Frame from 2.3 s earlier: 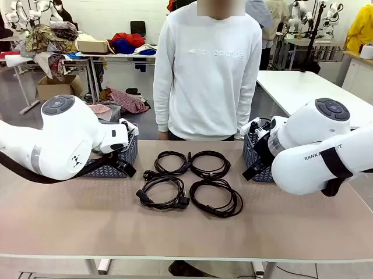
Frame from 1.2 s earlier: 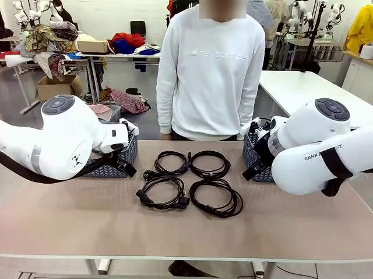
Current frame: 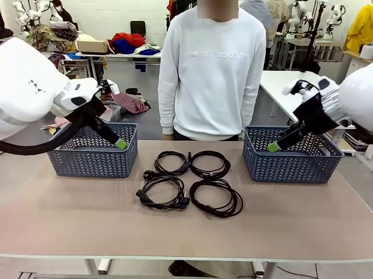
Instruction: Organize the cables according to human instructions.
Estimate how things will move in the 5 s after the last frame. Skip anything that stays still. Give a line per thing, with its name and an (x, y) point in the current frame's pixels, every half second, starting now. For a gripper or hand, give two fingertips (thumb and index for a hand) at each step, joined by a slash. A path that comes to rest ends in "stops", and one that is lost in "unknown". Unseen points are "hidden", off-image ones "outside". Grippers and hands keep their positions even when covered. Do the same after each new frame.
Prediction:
hand on the left: (172, 148)/(169, 155) (171, 147)/(168, 154) (169, 147)/(166, 154) (167, 147)/(164, 154) (166, 148)/(163, 155) (161, 148)/(158, 155) outside (158, 150)/(155, 156) (161, 149)/(158, 156) (164, 149)/(161, 156) (165, 149)/(162, 156)
hand on the right: outside outside outside outside (256, 139)/(261, 146) (272, 129)/(281, 132) (281, 122)/(291, 127) (280, 120)/(290, 127) (280, 120)/(289, 128) outside outside
robot's left gripper: (123, 146)/(113, 135) (119, 137)/(111, 129) stops
robot's right gripper: (282, 138)/(271, 148) (287, 131)/(279, 139) (288, 132)/(279, 139) (289, 132)/(280, 140) (289, 132)/(280, 140) (288, 132)/(279, 139) (289, 132)/(279, 139) (289, 132)/(279, 139) (285, 135)/(275, 143) (265, 143)/(250, 152) (252, 150)/(236, 160)

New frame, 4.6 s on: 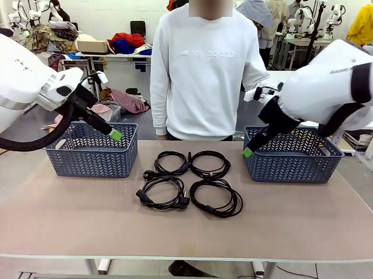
robot's right gripper: (261, 145)/(247, 154) (251, 151)/(236, 160) (251, 151)/(235, 160) (248, 153)/(233, 163) (236, 166)/(220, 175) (223, 173)/(206, 182) (222, 180)/(204, 190) (218, 185)/(200, 196) (214, 189)/(195, 200) (213, 191)/(195, 202) (215, 194)/(197, 206)

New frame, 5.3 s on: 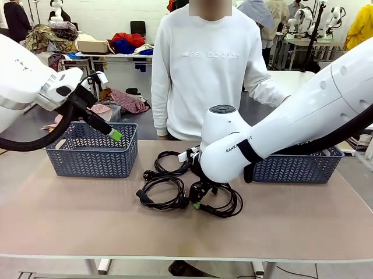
coiled black cable: (216, 197) (216, 197) (218, 197) (218, 196) (217, 196) (214, 192) (215, 187) (216, 180) (217, 169) (230, 149) (251, 134)
hand on the right: (284, 123)/(293, 133) outside outside outside outside outside outside outside (249, 99)/(256, 108) outside outside
robot's right gripper: (215, 195)/(197, 207) (212, 196)/(196, 207) (208, 198)/(197, 206) (206, 198)/(196, 206) (202, 200)/(196, 205) (198, 202)/(196, 204) (198, 202)/(196, 204) (199, 197)/(197, 199) (200, 182)/(198, 184) (221, 160)/(220, 162) (257, 144)/(257, 146)

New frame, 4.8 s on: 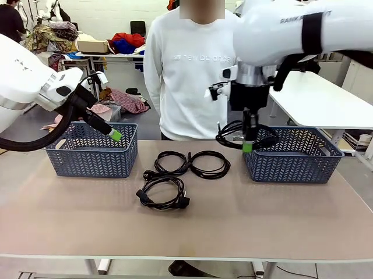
coiled black cable: (247, 135) (256, 131) (254, 133) (274, 127) (293, 125) (296, 125) (295, 125) (291, 126) (285, 129) (283, 140) (282, 151)
robot's right gripper: (245, 150)/(245, 152) (258, 145)/(259, 146) (256, 146)/(256, 147) (276, 140)/(277, 141) (298, 138)/(300, 140) (299, 138)/(300, 139) (297, 137)/(298, 138) (295, 136)/(296, 138) (288, 140)/(289, 142) (289, 144)/(289, 145) (285, 142)/(288, 147)

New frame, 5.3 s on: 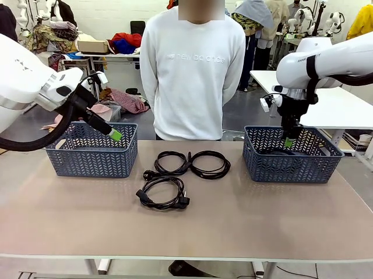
hand on the left: outside outside outside outside outside outside outside outside (89, 107)/(80, 113) (98, 121)/(93, 133) (105, 126)/(101, 139)
robot's right gripper: (284, 138)/(289, 146) (285, 135)/(290, 146) (286, 134)/(292, 145) (283, 132)/(286, 142) (270, 135)/(268, 147) (259, 145)/(256, 159) (255, 152)/(253, 167) stops

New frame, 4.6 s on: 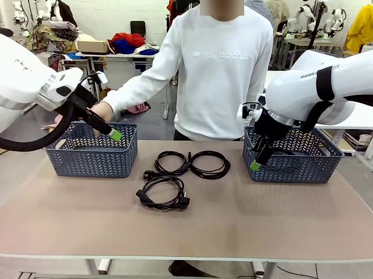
hand on the left: (101, 125)/(97, 138) (106, 126)/(102, 139) (108, 123)/(103, 133) outside outside outside outside outside outside (104, 119)/(99, 128) (105, 120)/(100, 129)
robot's left gripper: (119, 138)/(110, 129) (119, 138)/(110, 129) (119, 138)/(110, 129) (130, 149)/(124, 136) (137, 166)/(137, 149) (141, 176)/(144, 158) (141, 176)/(144, 157) (144, 186)/(149, 167) (148, 200)/(155, 181) (153, 207)/(160, 188) (154, 211)/(161, 193)

